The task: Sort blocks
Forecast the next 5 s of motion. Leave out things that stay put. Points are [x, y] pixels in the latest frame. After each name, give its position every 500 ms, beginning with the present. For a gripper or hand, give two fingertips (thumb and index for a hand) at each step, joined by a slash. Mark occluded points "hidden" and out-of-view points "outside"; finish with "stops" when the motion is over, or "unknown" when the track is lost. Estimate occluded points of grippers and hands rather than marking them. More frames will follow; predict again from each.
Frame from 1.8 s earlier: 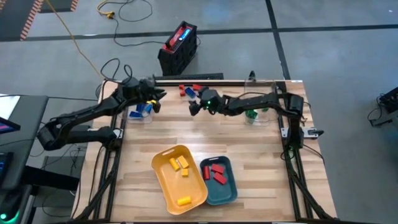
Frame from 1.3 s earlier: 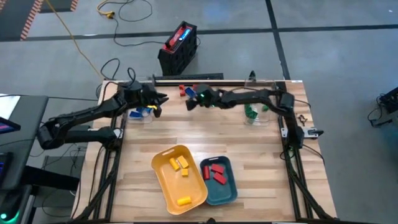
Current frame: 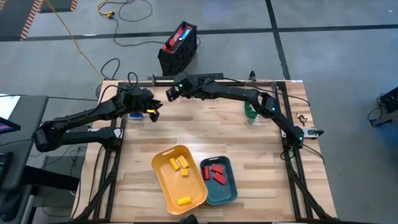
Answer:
hand on the left: outside outside outside outside [175, 218]/[167, 211] [175, 215]/[165, 208] [166, 210]/[155, 199] [162, 203]/[152, 190] [163, 195]/[152, 181] [164, 192]/[153, 177] [166, 193]/[157, 179]
robot's left gripper: [161, 102]/[163, 104] [160, 101]/[162, 103] [171, 99]/[172, 101] [179, 80]/[184, 84] [183, 88]/[190, 90] [183, 86]/[190, 88] [177, 83]/[180, 87] [179, 77]/[180, 83] [179, 78]/[177, 84] [181, 85]/[178, 90] [183, 86]/[179, 90]
robot's right gripper: [171, 89]/[180, 85] [167, 91]/[176, 88] [183, 89]/[192, 83] [202, 68]/[211, 61] [204, 64]/[213, 57] [204, 61]/[214, 54] [203, 60]/[213, 53] [201, 60]/[210, 52] [199, 62]/[208, 54] [195, 63]/[204, 55] [195, 63]/[203, 55]

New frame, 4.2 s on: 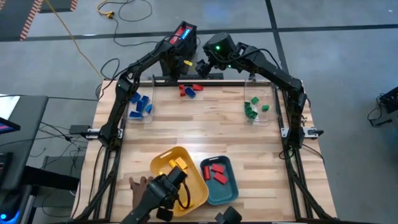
red block: [182, 90] [182, 90] [182, 90] [182, 90] [182, 91] [182, 91] [182, 91] [182, 90] [181, 90] [186, 92] [198, 129]
hand on the left: [162, 192]/[151, 177] [164, 192]/[155, 178] [167, 193]/[158, 179] [169, 192]/[161, 179] [169, 194]/[161, 181] [170, 194]/[161, 181] [170, 195]/[162, 181] [171, 195]/[162, 180] [174, 199]/[168, 186] [178, 211]/[169, 202] outside
robot's left gripper: [180, 78]/[177, 84] [181, 84]/[178, 90] [182, 87]/[179, 90] [184, 83]/[182, 86] [183, 86]/[181, 89] [182, 86]/[181, 89] [182, 87]/[182, 88] [182, 86]/[182, 87] [180, 87]/[180, 88] [183, 86]/[183, 86] [206, 119]/[206, 120]
robot's right gripper: [198, 62]/[206, 55] [195, 63]/[204, 55] [194, 64]/[202, 56] [193, 65]/[201, 57] [194, 64]/[202, 56] [195, 63]/[203, 55] [195, 63]/[203, 55] [195, 63]/[203, 54] [202, 55]/[210, 48] [216, 47]/[226, 40] [233, 49]/[244, 42]

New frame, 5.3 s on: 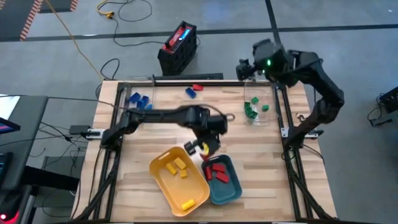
red block: [206, 157] [210, 174] [216, 187] stops
robot's left gripper: [211, 147]/[210, 147] [216, 165]/[215, 165] [218, 160]/[214, 165] [208, 140]/[207, 144] [187, 118]/[188, 122] [187, 105]/[189, 108] [190, 92]/[192, 94] [191, 85]/[194, 87] [183, 87]/[185, 89] [165, 79]/[168, 81] [173, 80]/[174, 82]
robot's right gripper: [240, 59]/[253, 53] [230, 75]/[243, 68] [230, 74]/[243, 68] [233, 80]/[247, 73] [212, 79]/[221, 71] [210, 81]/[215, 73] [212, 74]/[218, 67] [220, 71]/[227, 64] [221, 69]/[228, 63] [220, 69]/[227, 64] [216, 73]/[223, 68]

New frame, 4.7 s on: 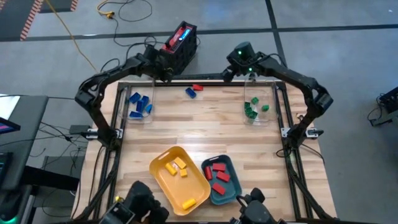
clear plastic container: [139, 101] [139, 101] [139, 101] [139, 101] [139, 101] [139, 101] [139, 101] [139, 101] [150, 101] stops
hand on the left: outside outside [166, 212]/[157, 200] [166, 215]/[155, 203] [165, 218]/[154, 206] outside [151, 219]/[142, 211] [133, 208]/[126, 192] [142, 205]/[133, 189] outside outside
robot's left gripper: [167, 76]/[170, 77] [179, 82]/[178, 85] [184, 86]/[183, 89] [191, 81]/[190, 84] [188, 90]/[189, 93] [186, 91]/[187, 92] [170, 93]/[171, 94] [160, 81]/[160, 82] [168, 71]/[168, 72] [179, 75]/[179, 75] [190, 78]/[190, 78]
robot's right gripper: [220, 75]/[227, 69] [216, 74]/[223, 69] [214, 74]/[221, 69] [214, 73]/[221, 68] [214, 74]/[221, 68] [214, 73]/[221, 68] [217, 74]/[224, 69] [217, 67]/[225, 63] [216, 70]/[223, 65] [214, 69]/[222, 64] [209, 71]/[215, 66]

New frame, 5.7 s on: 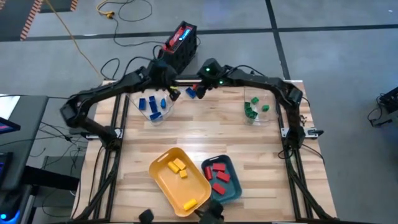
robot's left gripper: [180, 83]/[180, 83] [173, 92]/[173, 92] [171, 94]/[171, 94] [171, 95]/[171, 95] [170, 97]/[170, 97] [164, 95]/[164, 95] [164, 96]/[164, 96] [164, 96]/[164, 96] [163, 97]/[163, 97] [177, 95]/[178, 96] [186, 89]/[193, 95]
robot's right gripper: [193, 91]/[198, 85] [189, 90]/[198, 83] [188, 92]/[197, 87] [186, 95]/[195, 91] [185, 96]/[195, 92] [186, 100]/[195, 95] [183, 97]/[192, 92] [183, 95]/[192, 91] [184, 93]/[193, 89] [197, 72]/[207, 66] [210, 75]/[220, 68]

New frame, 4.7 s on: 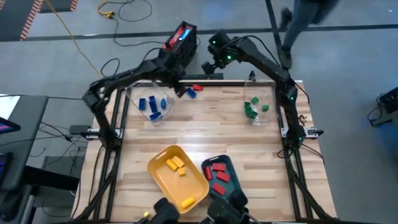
blue block: hidden hidden hidden hidden hidden [154, 61] hidden hidden hidden [141, 82] [141, 82]
robot's left gripper: [183, 88]/[185, 91] [188, 89]/[194, 97] [192, 89]/[198, 97] [186, 85]/[190, 94] [182, 82]/[186, 89] [164, 82]/[170, 88] [162, 79]/[169, 85] [158, 89]/[165, 94] [152, 96]/[160, 100] [147, 95]/[154, 98] [148, 96]/[155, 99]
robot's right gripper: [204, 70]/[215, 64] [214, 69]/[225, 62] [215, 63]/[226, 56] [214, 62]/[225, 54] [214, 68]/[225, 61] [205, 74]/[216, 66] [199, 73]/[209, 65] [193, 85]/[200, 78] [185, 96]/[191, 87] [184, 106]/[189, 99] [190, 100]/[195, 95]

